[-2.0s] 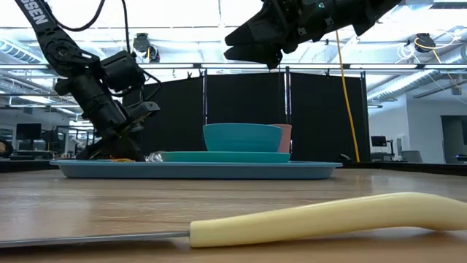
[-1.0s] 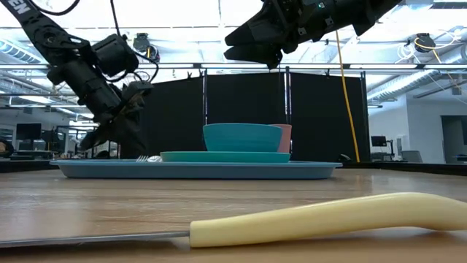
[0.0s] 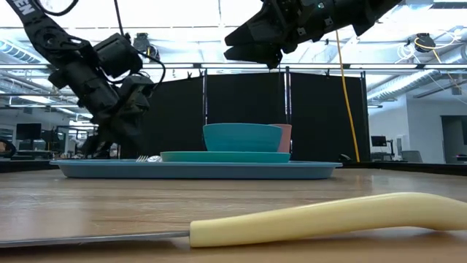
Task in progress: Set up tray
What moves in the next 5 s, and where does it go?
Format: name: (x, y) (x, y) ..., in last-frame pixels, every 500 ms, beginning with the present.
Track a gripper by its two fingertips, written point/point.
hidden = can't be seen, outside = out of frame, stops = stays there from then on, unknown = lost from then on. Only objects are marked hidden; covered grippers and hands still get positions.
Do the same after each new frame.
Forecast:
blue tray: (196, 169) (196, 169) (186, 169) stops
robot's left gripper: (145, 153)/(145, 153) (143, 162)/(143, 162) (134, 172)/(134, 172) (154, 152)/(155, 150) (162, 133)/(162, 133) (145, 53)/(145, 48) (114, 50)/(114, 46) (104, 42)/(104, 37) (107, 42)/(107, 38) (122, 57)/(123, 53) (134, 84)/(136, 80)
robot's right gripper: (222, 44)/(223, 57) (222, 44)/(223, 57) (222, 45)/(223, 57) (223, 41)/(222, 55) (225, 34)/(222, 51) (205, 36)/(205, 37) (150, 101)/(150, 101) (134, 131)/(134, 131) (129, 128)/(129, 128) (135, 143)/(135, 143) (131, 159)/(131, 159)

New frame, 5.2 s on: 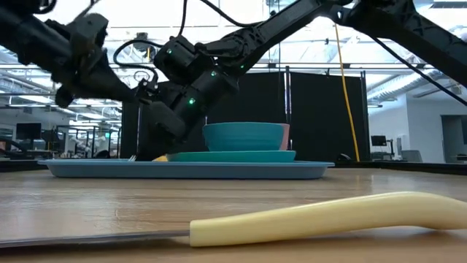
teal bowl: (243, 137) (251, 138) stops
metal fork: (131, 159) (123, 159) (93, 160) (97, 160) (114, 160) (123, 160) (123, 160) (124, 160) stops
robot's left gripper: (132, 100)/(134, 97) (108, 143)/(112, 140) (112, 145)/(115, 142) (116, 163)/(119, 160) (108, 169)/(109, 168) (109, 167)/(109, 167) (112, 167)/(112, 167) (107, 174)/(107, 174) (101, 177)/(101, 177) (90, 182)/(90, 182) (91, 172)/(91, 172)
robot's right gripper: (134, 163)/(134, 163) (132, 171)/(132, 171) (133, 185)/(133, 185) (140, 186)/(140, 186) stops

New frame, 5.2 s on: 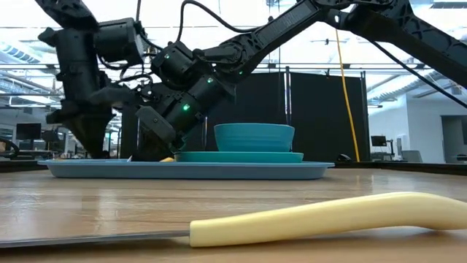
robot's left gripper: (100, 159)/(100, 159) (124, 165)/(124, 165) (115, 177)/(115, 177) (113, 178)/(113, 178) (107, 179)/(107, 179) (104, 170)/(104, 169) (127, 154)/(128, 152) (141, 110)/(142, 107) (129, 47)/(129, 47) (122, 43)/(122, 40) (122, 43)/(122, 40)
robot's right gripper: (140, 185)/(140, 185) (141, 185)/(141, 185) (140, 184)/(140, 184) (140, 184)/(140, 184) (140, 184)/(140, 184) (140, 184)/(140, 184) (138, 165)/(138, 165) (142, 152)/(144, 152) (179, 110)/(178, 116) (284, 122)/(270, 130) (298, 144)/(271, 152)

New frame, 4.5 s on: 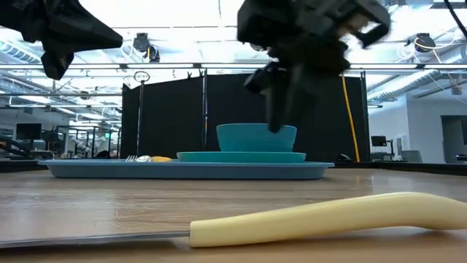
knife with cream handle: (233, 228) (233, 228) (233, 228) (233, 228) (234, 228) (212, 165) (185, 87) (233, 15) hidden hidden hidden
robot's left gripper: (122, 43)/(122, 40) (122, 43)/(122, 40) (122, 43)/(122, 42) (119, 42)/(118, 39) (117, 42)/(116, 39) (116, 43)/(116, 42) (116, 47)/(115, 43) outside outside outside outside
robot's right gripper: (284, 122)/(270, 130) (298, 144)/(271, 152) (335, 136)/(290, 155) (344, 202)/(293, 208) (362, 255)/(309, 234) outside (262, 154)/(253, 158) outside outside outside outside

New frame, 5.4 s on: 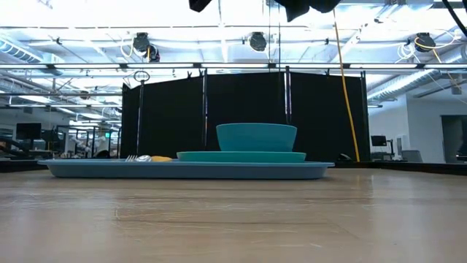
robot's right gripper: outside outside outside outside outside/(152, 8) (152, 7)/(159, 21) (171, 36)/(181, 37) (195, 17)/(208, 12) outside outside outside

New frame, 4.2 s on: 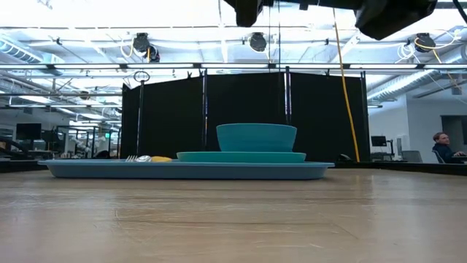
robot's right gripper: outside outside outside outside outside outside outside outside outside outside (214, 35)/(219, 36)

